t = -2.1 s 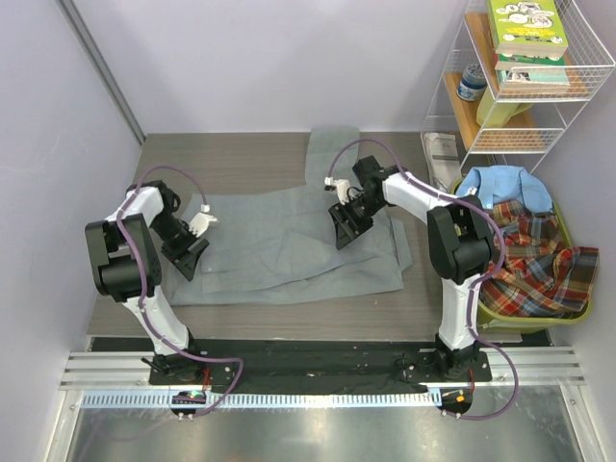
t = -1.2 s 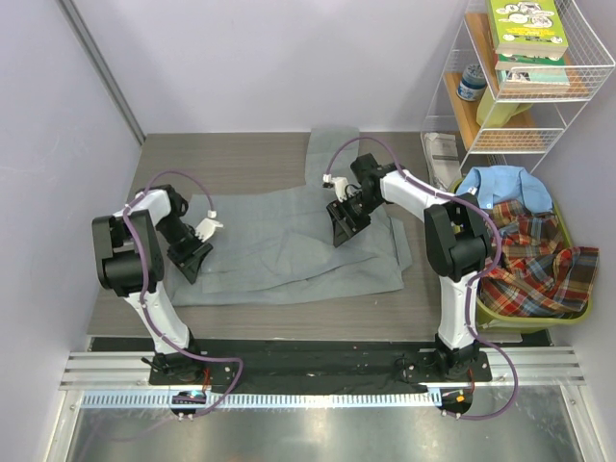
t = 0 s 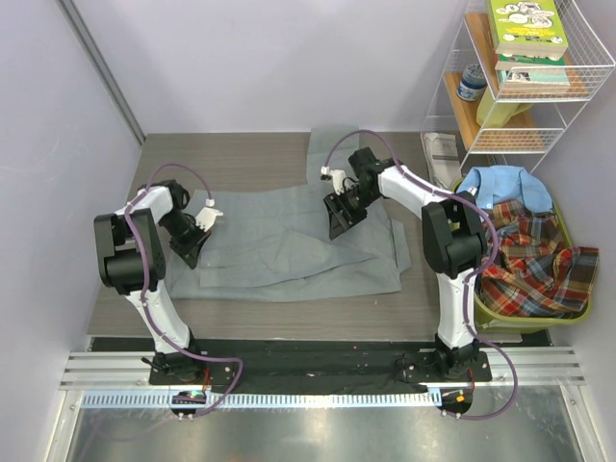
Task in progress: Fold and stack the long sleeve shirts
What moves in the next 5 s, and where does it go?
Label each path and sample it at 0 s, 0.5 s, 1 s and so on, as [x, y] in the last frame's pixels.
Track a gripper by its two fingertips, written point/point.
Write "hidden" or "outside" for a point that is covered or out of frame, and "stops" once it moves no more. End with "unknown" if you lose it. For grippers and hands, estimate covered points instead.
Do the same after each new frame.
grey long sleeve shirt: [295, 235] [295, 235] [297, 233] [297, 231] [297, 227] [295, 231] [294, 242] [293, 250] stops
robot's left gripper: [195, 267]/[195, 267] [196, 267]/[196, 267] [198, 265]/[198, 265] [198, 255]/[198, 255] [197, 248]/[198, 249] [194, 234]/[211, 245] [193, 261]/[206, 271] [184, 194]/[208, 207] [190, 186]/[211, 193] [186, 198]/[201, 206] [195, 201]/[207, 208]
robot's right gripper: [330, 238]/[340, 232] [304, 236]/[314, 230] [307, 237]/[307, 237] [308, 227]/[308, 227] [309, 229]/[318, 222] [335, 236]/[343, 229] [345, 262]/[352, 257] [345, 195]/[363, 184] [345, 186]/[363, 182] [344, 188]/[356, 186] [342, 188]/[351, 187]

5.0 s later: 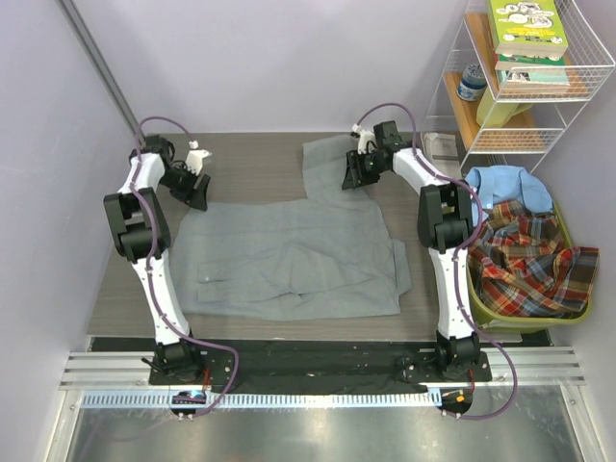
grey long sleeve shirt: [293, 250] [293, 250] [293, 250] [293, 250] [293, 250] [293, 250] [293, 250] [293, 251] [294, 258] [294, 264] [293, 270]
robot's left gripper: [195, 201]/[207, 209] [195, 201]/[208, 208] [199, 200]/[209, 207] [201, 202]/[208, 206] [200, 201]/[208, 206] [202, 202]/[206, 205] [200, 207]/[201, 207] [195, 201]/[195, 201] [190, 219]/[190, 220] [190, 243]/[190, 243] [188, 251]/[188, 255]
robot's right gripper: [342, 188]/[351, 187] [354, 184]/[366, 182] [348, 179]/[356, 178] [347, 180]/[351, 179] [348, 179]/[357, 179] [345, 183]/[345, 183] [345, 176]/[345, 176] [349, 172]/[349, 172] [356, 187]/[356, 187] [362, 213]/[362, 213] [366, 235]/[366, 235]

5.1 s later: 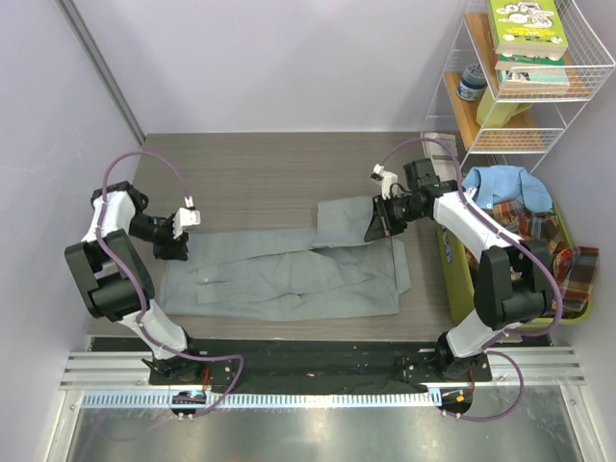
robot's left gripper: [188, 254]/[188, 259] [194, 245]/[196, 256] [213, 249]/[217, 258] [212, 244]/[219, 260] [204, 210]/[221, 238] [203, 208]/[223, 234] [212, 222]/[231, 251] [252, 260]/[256, 292] [323, 273]/[314, 296] [342, 278]/[334, 294] [342, 288]/[334, 303]
robot's right gripper: [366, 239]/[366, 239] [368, 232]/[371, 231] [345, 248]/[348, 247] [339, 232]/[351, 226] [349, 189]/[373, 189] [346, 204]/[346, 204] [337, 298]/[339, 282] [342, 289]/[347, 275] [352, 251]/[357, 252] stops

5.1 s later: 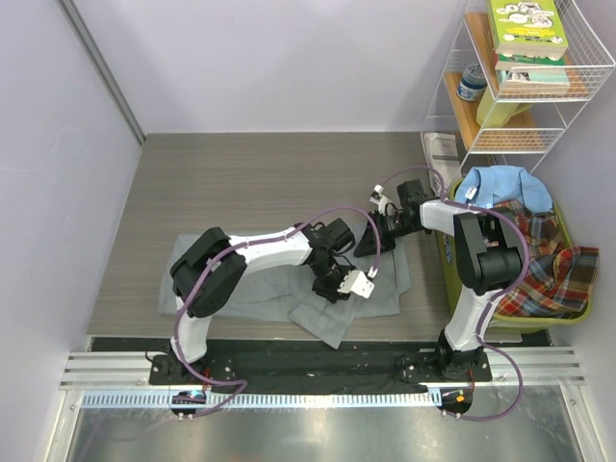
grey long sleeve shirt: [289, 276] [290, 278] [292, 280] [292, 282] [292, 284] [289, 277] [287, 274] [287, 274] [287, 274] [287, 274] [272, 243]
robot's left gripper: [340, 295]/[336, 304] [337, 324]/[337, 324] [344, 365]/[344, 366] [330, 355]/[329, 355] [313, 367]/[313, 368] [308, 279]/[308, 279] [254, 258]/[254, 258] [224, 250]/[224, 250] [211, 253]/[226, 258] [201, 235]/[223, 246] [188, 210]/[214, 224]
robot's right gripper: [355, 254]/[356, 254] [356, 246]/[358, 247] [351, 236]/[353, 235] [352, 233]/[354, 233] [361, 241]/[363, 241] [357, 236]/[364, 234] [355, 240]/[360, 238] [356, 246]/[360, 245] [350, 248]/[354, 245] [344, 277]/[348, 274] [323, 197]/[327, 193]

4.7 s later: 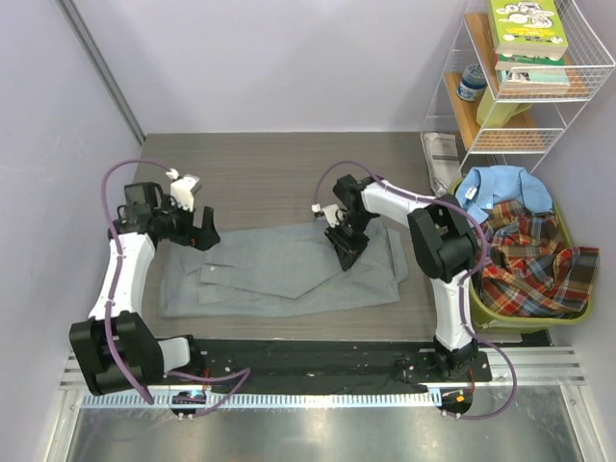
grey long sleeve shirt: [284, 270] [263, 221] [265, 220] [283, 223] [302, 225] [306, 225] stops
robot's left gripper: [192, 229]/[220, 238] [207, 224]/[227, 246] [228, 256]/[236, 281] [291, 263]/[301, 288] [287, 241]/[305, 259] [321, 259]/[332, 287] [322, 262]/[326, 270] [316, 251]/[317, 252] [304, 241]/[304, 242] stops
robot's right gripper: [345, 269]/[349, 266] [330, 185]/[342, 176] [343, 174]/[357, 168] [363, 200]/[371, 198] [351, 253]/[354, 252] [368, 234]/[370, 235] [366, 236]/[368, 236] [365, 237]/[367, 238] [340, 255]/[341, 254] [320, 288]/[326, 282] [317, 296]/[326, 286]

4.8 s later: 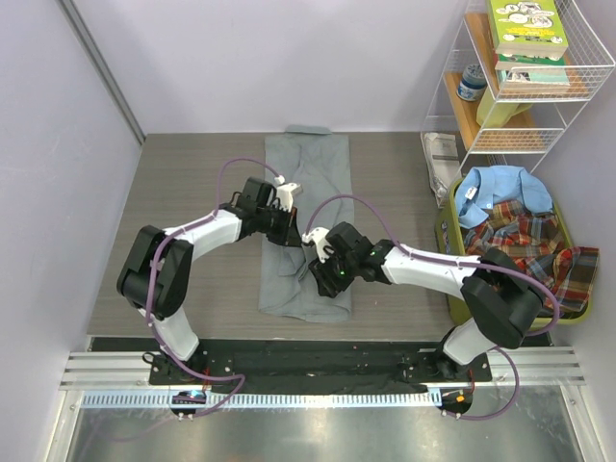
robot's left gripper: [302, 244]/[302, 244] [302, 243]/[302, 243] [300, 243]/[301, 243] [300, 243]/[300, 243] [302, 242]/[302, 242] [306, 235]/[306, 235] [305, 237]/[307, 237] [293, 249]/[302, 250] [254, 257]/[264, 274] [257, 274]/[261, 303] [260, 281]/[257, 317]
robot's right gripper: [320, 293]/[328, 283] [314, 302]/[323, 290] [312, 299]/[320, 291] [316, 293]/[316, 293] [307, 293]/[307, 293] [304, 294]/[304, 294] [299, 298]/[303, 291] [309, 284]/[312, 268] [333, 271]/[340, 267] [338, 248]/[346, 243] [348, 267]/[357, 235]

